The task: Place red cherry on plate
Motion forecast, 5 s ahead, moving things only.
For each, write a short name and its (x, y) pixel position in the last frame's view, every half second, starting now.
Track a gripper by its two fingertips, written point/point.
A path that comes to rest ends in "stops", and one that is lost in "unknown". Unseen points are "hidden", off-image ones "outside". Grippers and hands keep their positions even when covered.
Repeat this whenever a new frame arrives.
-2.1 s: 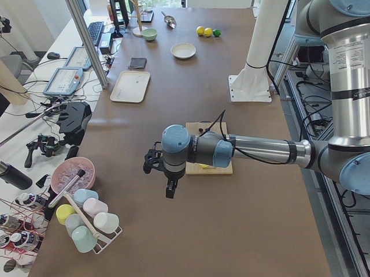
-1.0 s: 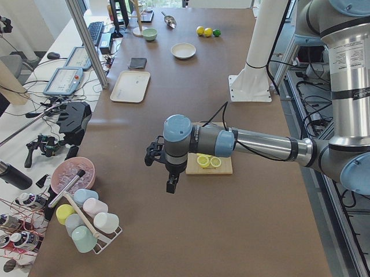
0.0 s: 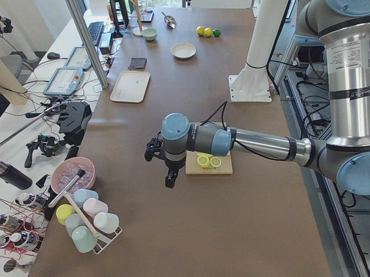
left gripper: (169, 188)/(170, 185) (169, 186)/(170, 184) (169, 185)/(170, 183) (168, 184)/(169, 182) (168, 184)/(168, 182) (168, 184)/(169, 181) (168, 184)/(169, 181) (168, 183)/(169, 181) (167, 183)/(168, 180) (167, 182)/(168, 180) (167, 179)/(168, 177)
right gripper: outside outside outside outside (186, 16)/(183, 14) (183, 25)/(181, 23) (180, 33)/(179, 31) (178, 40)/(177, 38) (178, 44)/(178, 42) (180, 46)/(180, 44) (182, 48)/(182, 47)

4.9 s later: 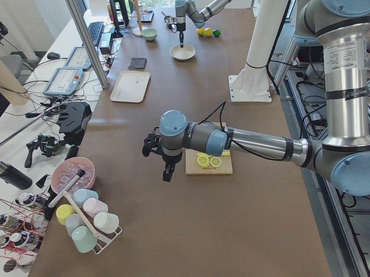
cream round plate: (183, 52) (182, 57) (182, 63) (186, 72) (188, 80) (188, 82) (188, 83) stops
pair of dark red cherries: hidden hidden hidden hidden (204, 130) (204, 130) (204, 130) (204, 130) (204, 130) (202, 127) (198, 109)
left gripper: (166, 181)/(167, 179) (170, 166)/(171, 164) (175, 152)/(175, 149) (188, 144)/(189, 141) (200, 137)/(200, 134) (201, 136)/(202, 133) (203, 136)/(203, 132) (203, 135)/(204, 131) (203, 134)/(204, 130) (202, 129)/(203, 126) (199, 114)/(199, 111)
right gripper: (182, 48)/(182, 46) (183, 52)/(182, 50) (184, 57)/(183, 55) (187, 65)/(187, 63) (190, 73)/(190, 71) (190, 74)/(190, 71) (190, 74)/(190, 72) (190, 74)/(191, 72) (191, 70)/(192, 67) (190, 63)/(192, 61) (188, 53)/(190, 51)

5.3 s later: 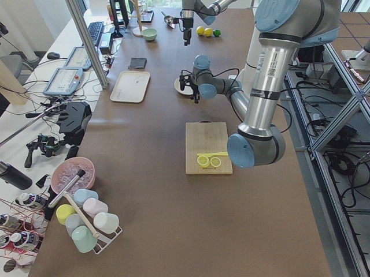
pair of dark red cherries: (194, 98) (192, 93) (189, 88) stops
left gripper: (197, 103)/(197, 100) (194, 91)/(195, 87) (192, 78)/(193, 75) (179, 94)/(180, 91) (163, 117)/(165, 113) (153, 141)/(155, 137) (156, 170)/(158, 166) (162, 180)/(164, 176) (168, 189)/(170, 185) stops
right gripper: (186, 46)/(188, 44) (186, 40)/(188, 38) (185, 35)/(187, 33) (184, 29)/(186, 26) (183, 22)/(185, 19) (183, 17)/(184, 15) outside outside outside outside outside

